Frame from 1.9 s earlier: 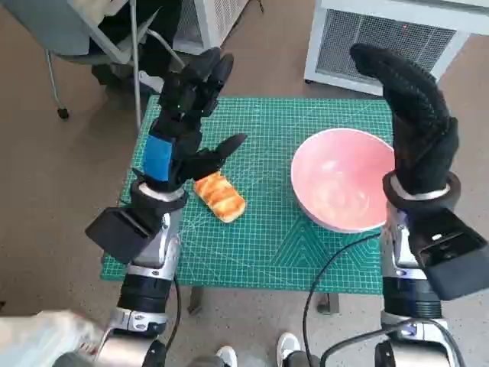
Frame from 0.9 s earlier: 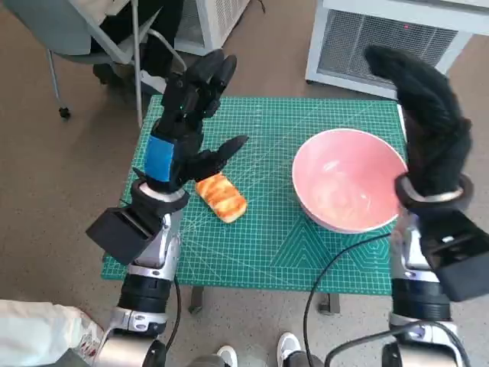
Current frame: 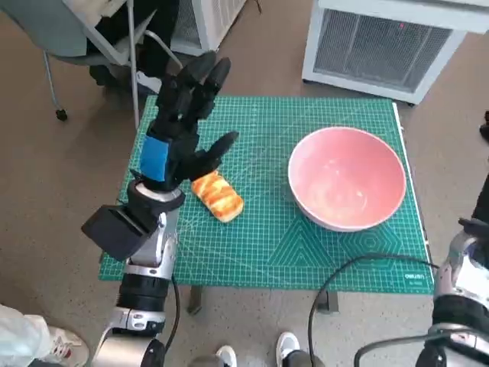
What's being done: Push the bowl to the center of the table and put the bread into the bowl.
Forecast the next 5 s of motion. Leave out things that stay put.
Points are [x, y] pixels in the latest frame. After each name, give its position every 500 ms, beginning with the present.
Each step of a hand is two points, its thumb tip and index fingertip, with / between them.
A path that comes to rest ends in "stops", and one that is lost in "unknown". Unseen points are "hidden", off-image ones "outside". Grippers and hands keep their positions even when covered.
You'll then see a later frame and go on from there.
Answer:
pink bowl: [348, 180] [348, 180] [348, 180] [327, 176] [307, 172] [292, 174] stops
hand on the left: [237, 134]/[227, 60] [236, 133]/[226, 60] [233, 131]/[222, 56] [220, 136]/[207, 64] [209, 141]/[193, 73] [201, 141]/[187, 73] [195, 158]/[186, 87] [184, 164]/[206, 112] [186, 187]/[220, 158] [197, 191]/[228, 167] [202, 195]/[237, 170]
hand on the right: outside [487, 145]/[467, 131] [464, 146]/[431, 135] [434, 131]/[402, 123] [407, 116]/[376, 112] [386, 107]/[355, 106] [400, 97]/[368, 93] [449, 67]/[380, 29] [432, 99]/[369, 57] [433, 111]/[373, 66] [428, 112]/[370, 68]

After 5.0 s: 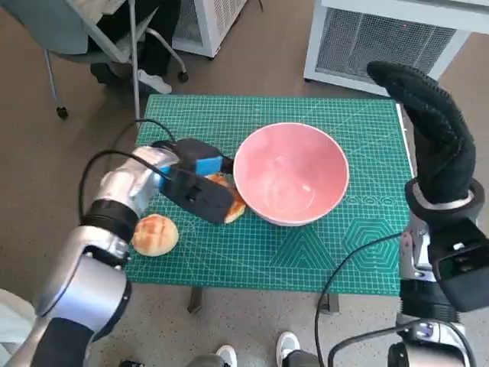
long striped bread: [219, 196] [215, 200] [216, 182] [226, 132] [274, 122] [295, 152] [301, 168] [301, 170] [285, 179] [282, 182] [288, 180]
hand on the left: [202, 195]/[237, 170] [200, 199]/[230, 182] [201, 183]/[228, 167] [206, 138]/[236, 111] [253, 132]/[287, 100] [273, 157]/[308, 134] [277, 168]/[315, 146] [258, 163]/[305, 126] [192, 170]/[239, 119] [160, 188]/[204, 135] [150, 215]/[191, 165]
hand on the right: [428, 112]/[370, 68] [432, 118]/[375, 72] [435, 121]/[379, 75] [438, 122]/[382, 77] [436, 122]/[379, 77] [431, 121]/[373, 76] [429, 121]/[371, 75] [431, 120]/[374, 74] [431, 121]/[373, 75] [429, 120]/[370, 74] [425, 118]/[365, 74]

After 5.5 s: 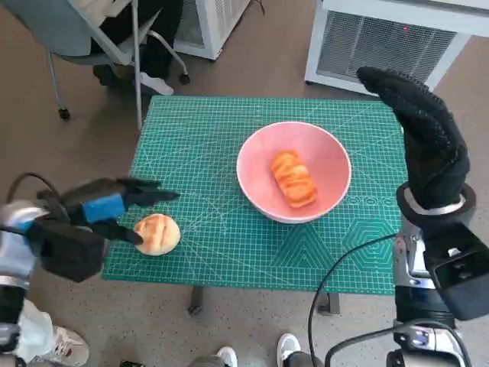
round bread bun: [155, 234] [159, 232] [178, 202] [200, 166] [223, 130] [274, 138] [270, 176] [266, 184] stops
hand on the left: [141, 241]/[178, 196] [154, 247]/[187, 213] [173, 220]/[205, 188] [194, 186]/[227, 155] [216, 153]/[249, 122] [266, 160]/[301, 135] [267, 173]/[301, 157] [271, 149]/[290, 100] [279, 115]/[280, 24] [274, 108]/[272, 13] [265, 116]/[269, 18]
hand on the right: [422, 117]/[360, 73] [424, 115]/[362, 71] [424, 114]/[363, 69] [425, 113]/[363, 67] [425, 112]/[364, 65] [425, 108]/[362, 61] [428, 108]/[367, 60] [435, 101]/[378, 51] [442, 92]/[391, 38] [440, 73]/[393, 18] [434, 63]/[385, 8]

